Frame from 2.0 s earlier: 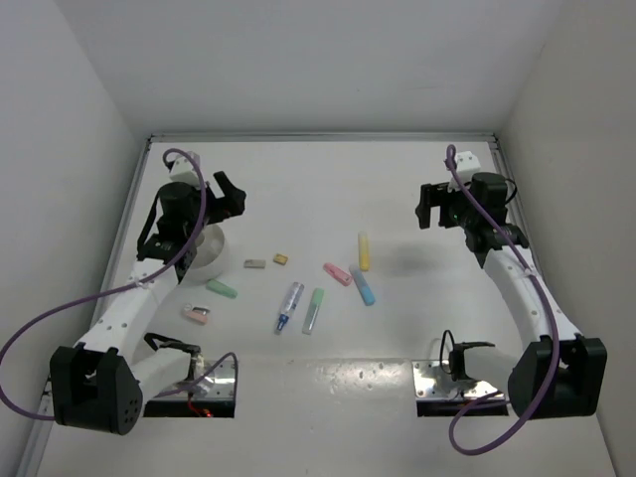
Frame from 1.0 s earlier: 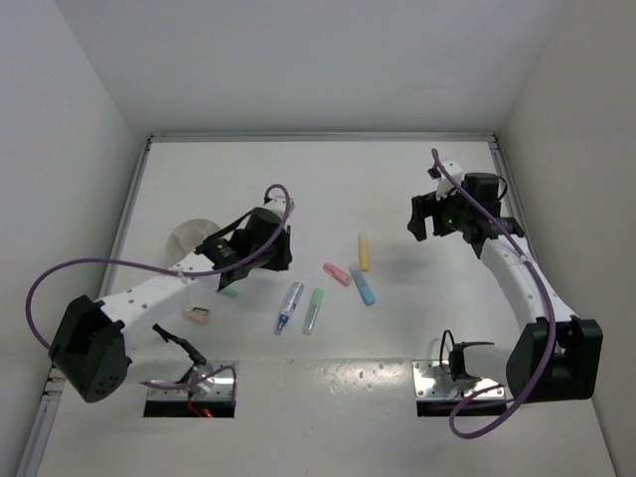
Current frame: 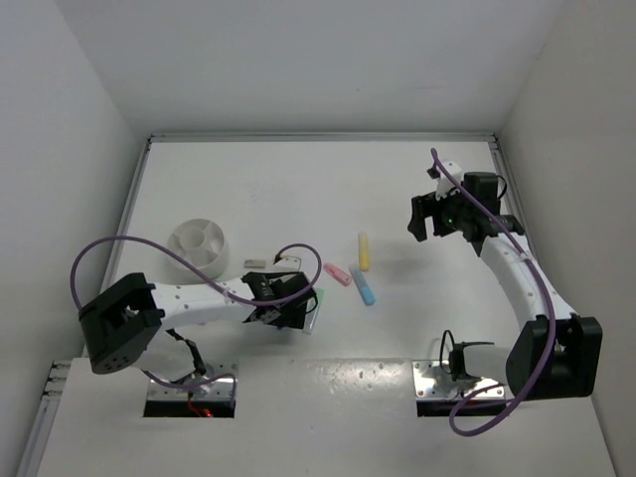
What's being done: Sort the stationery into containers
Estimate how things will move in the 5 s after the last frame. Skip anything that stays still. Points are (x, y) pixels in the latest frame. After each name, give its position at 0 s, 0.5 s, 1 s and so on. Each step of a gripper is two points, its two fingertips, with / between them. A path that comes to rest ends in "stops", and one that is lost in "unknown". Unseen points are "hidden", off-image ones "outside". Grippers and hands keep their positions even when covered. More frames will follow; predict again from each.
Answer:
clear spray bottle with blue cap: hidden (290, 306) (246, 236) (211, 203) (201, 219) (197, 217) (196, 217) (205, 227) (212, 236) (210, 239) (147, 121)
robot's left gripper: (265, 313)/(295, 319) (283, 307)/(294, 309) (277, 244)/(287, 238) (207, 195)/(205, 181) (197, 222)/(191, 210) (203, 219)/(196, 209) (196, 213)/(189, 203) (216, 231)/(210, 221) (220, 241)/(215, 230) (218, 241)/(213, 231) (150, 118)/(153, 106)

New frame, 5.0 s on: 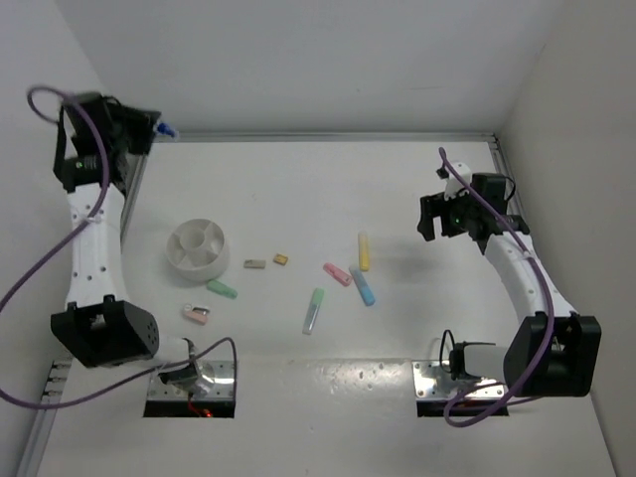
clear spray bottle with blue cap: (147, 121) (145, 153) hidden (175, 207) (188, 227) (186, 229) (175, 236) (174, 240) hidden hidden (197, 241)
robot's left gripper: (155, 128)/(157, 115) (149, 168)/(164, 164) (167, 198)/(176, 207) (172, 202)/(172, 214) (184, 225)/(181, 237) (187, 213)/(184, 225) (166, 232)/(164, 244) (171, 234)/(168, 247) (178, 211)/(171, 247) (252, 143)/(252, 143) (274, 256)/(275, 256)
robot's right gripper: (419, 227)/(447, 218) (419, 227)/(447, 218) (418, 227)/(446, 218) (415, 228)/(441, 218) (411, 230)/(437, 220) (411, 232)/(437, 222) (410, 233)/(435, 223) (410, 233)/(435, 223) (410, 233)/(435, 223) (421, 231)/(423, 230) (416, 239)/(416, 239)

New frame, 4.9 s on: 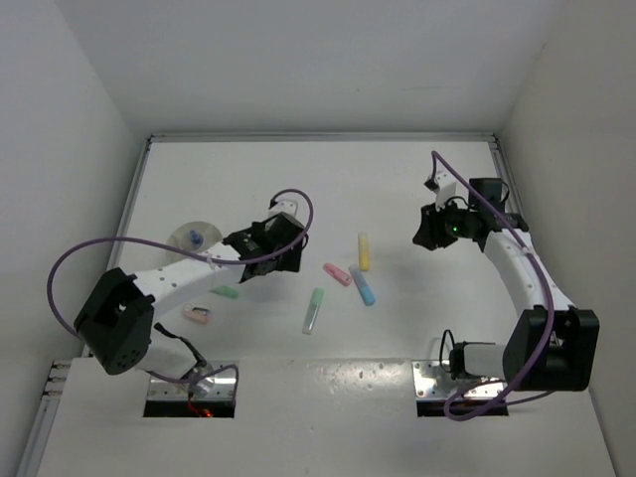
green highlighter with clear cap: (313, 311) (313, 311) (313, 311) (313, 311) (313, 309) (230, 235) (165, 220) hidden hidden hidden hidden
robot's left gripper: (266, 252)/(292, 257) (262, 258)/(290, 253) (296, 280)/(318, 287) (300, 298)/(321, 311) (317, 305)/(320, 307) (269, 235)/(276, 235) (156, 226)/(161, 220) (139, 228)/(144, 223) (148, 237)/(153, 232) (153, 245)/(164, 234) (144, 222)/(148, 218)
robot's right gripper: (414, 240)/(421, 235) (413, 247)/(413, 247) stops

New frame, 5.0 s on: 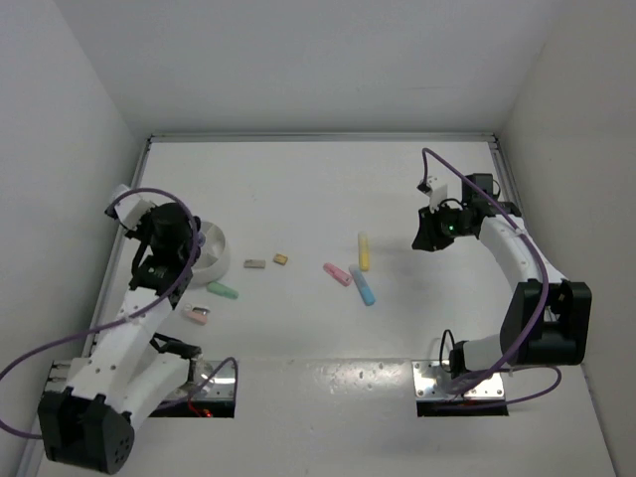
robot's left gripper: (144, 215)/(148, 210) (140, 217)/(145, 213) (151, 222)/(155, 218) (153, 232)/(168, 221) (190, 177)/(190, 177) (310, 239)/(320, 239) (353, 259)/(365, 260) (361, 265)/(374, 265) (350, 275)/(364, 274) (353, 275)/(367, 274) (354, 279)/(365, 278)

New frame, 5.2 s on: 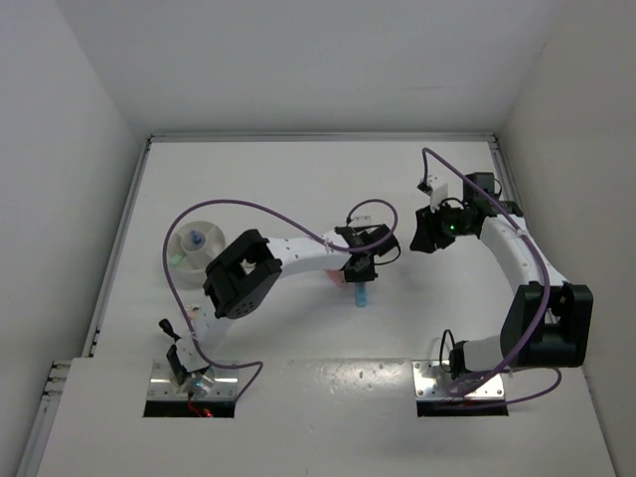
blue highlighter: (360, 285) (295, 253) hidden hidden hidden hidden hidden hidden hidden hidden hidden
robot's left gripper: (357, 279)/(364, 278) (286, 230)/(294, 227) (156, 230)/(162, 225) (127, 231)/(133, 226) (140, 224)/(145, 220) (157, 220)/(163, 216) (159, 226)/(164, 221) (158, 230)/(163, 225) (155, 236)/(163, 227) (150, 239)/(162, 227) (124, 209)/(147, 186)
robot's right gripper: (411, 247)/(419, 242) (397, 246)/(410, 238) (369, 229)/(373, 227) (369, 233)/(369, 233) (368, 234)/(370, 233) (368, 234)/(370, 233) (368, 234)/(370, 233) (367, 234)/(371, 232) (367, 235)/(371, 232) (367, 235)/(371, 232) (364, 244)/(374, 237)

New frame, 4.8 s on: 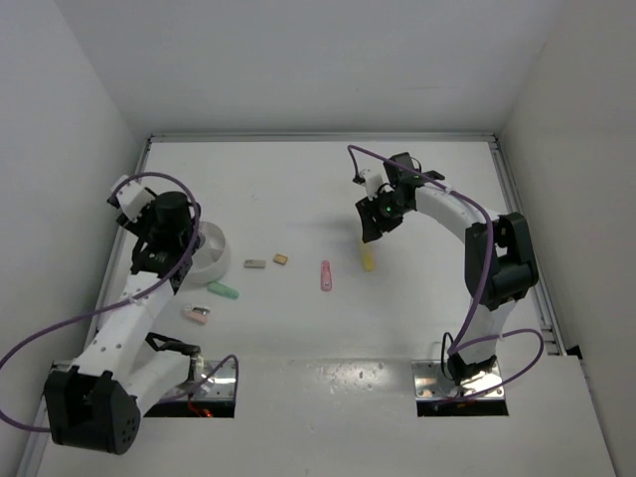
yellow highlighter: (366, 251) (363, 253) (365, 248) (354, 241) (301, 222) (218, 222) (165, 239) (160, 243) (162, 236) (162, 236) (154, 236)
robot's left gripper: (137, 219)/(148, 206) (126, 219)/(151, 196) (134, 238)/(161, 216) (138, 237)/(166, 217) (132, 238)/(160, 217) (107, 256)/(131, 229) (102, 260)/(124, 232) stops
robot's right gripper: (365, 240)/(375, 234) (359, 254)/(368, 246) (361, 244)/(370, 237) (357, 246)/(361, 243) (282, 191)/(284, 187) (206, 212)/(206, 207) (158, 239)/(157, 233) (153, 242)/(154, 235) (156, 234)/(157, 228) (156, 237)/(157, 230) (149, 236)/(149, 230)

